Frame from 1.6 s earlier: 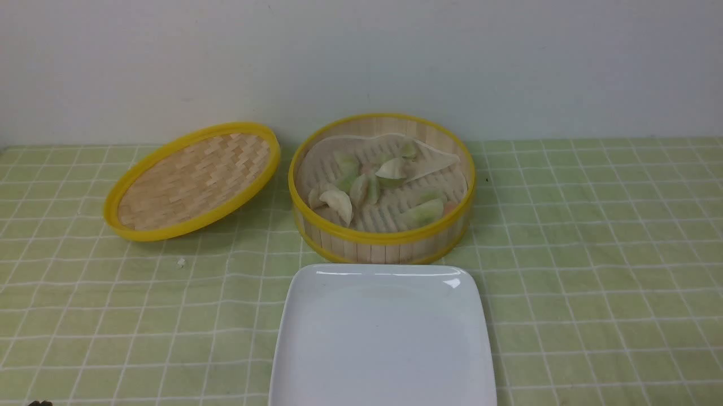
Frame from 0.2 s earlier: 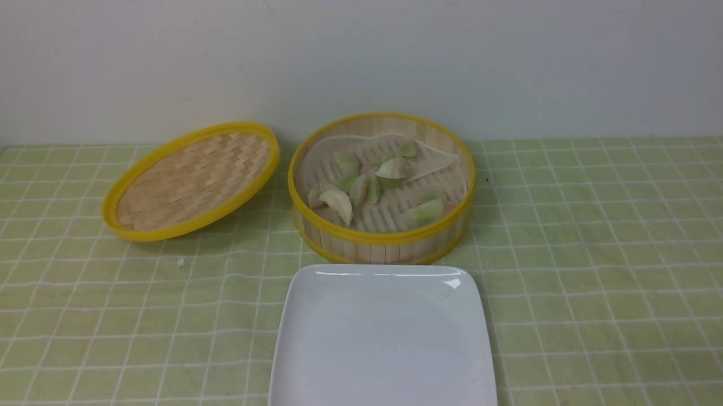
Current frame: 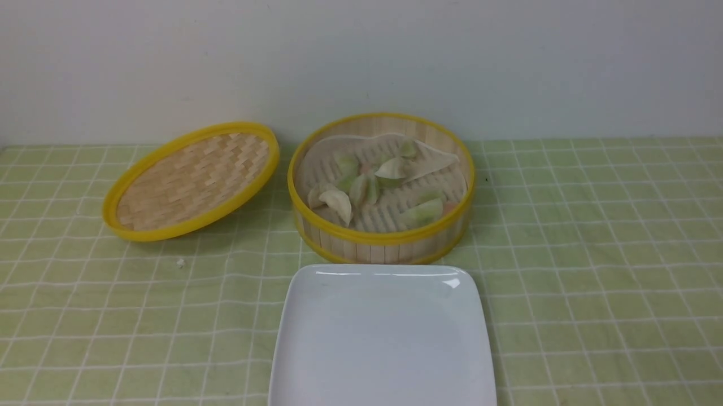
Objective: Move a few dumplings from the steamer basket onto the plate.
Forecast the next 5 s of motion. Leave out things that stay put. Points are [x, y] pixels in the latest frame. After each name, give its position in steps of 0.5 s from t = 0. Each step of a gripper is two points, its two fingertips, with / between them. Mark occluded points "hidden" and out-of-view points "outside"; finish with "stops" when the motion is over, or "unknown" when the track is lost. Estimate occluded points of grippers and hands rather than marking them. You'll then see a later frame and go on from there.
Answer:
white dumpling: [337, 204] [337, 204] [337, 204] [338, 205] [340, 186] [343, 164] [367, 155] [361, 297] [370, 349] [396, 355] [403, 356]
robot's left gripper: outside [110, 197]/[110, 197] [333, 174]/[333, 174] [343, 186]/[346, 187] [333, 192]/[369, 202] [336, 185]/[349, 189] [376, 117]/[392, 120] [355, 320]/[371, 326] [338, 326]/[375, 343] [271, 264]/[271, 264] [154, 244]/[154, 244]
robot's right gripper: outside outside outside outside outside outside outside outside [639, 200]/[639, 200] [493, 146]/[503, 143] [412, 206]/[442, 191]

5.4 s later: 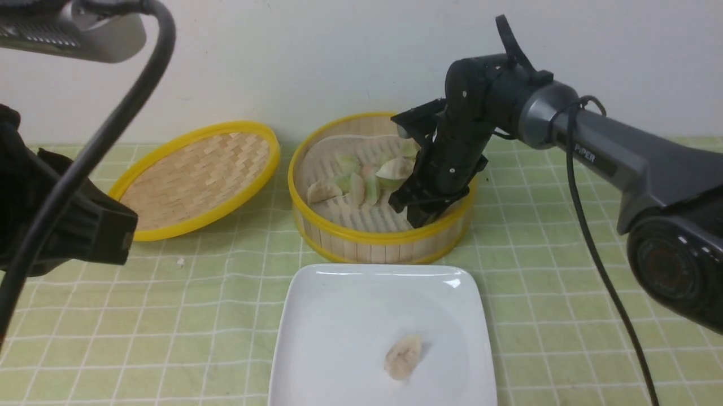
green dumpling: [423, 213] [426, 135] [425, 206] [423, 278] [423, 320] stops
robot's left gripper: [120, 227]/[120, 227] [111, 220]/[111, 220] [111, 220]/[111, 220] [110, 220]/[110, 220] [117, 204]/[117, 204] [134, 174]/[134, 174] [18, 224]/[18, 224] outside [6, 346]/[6, 346] outside outside
robot's right gripper: [415, 221]/[428, 214] [415, 142]/[433, 136] [406, 293]/[424, 285] [417, 257]/[450, 240] outside outside outside stops

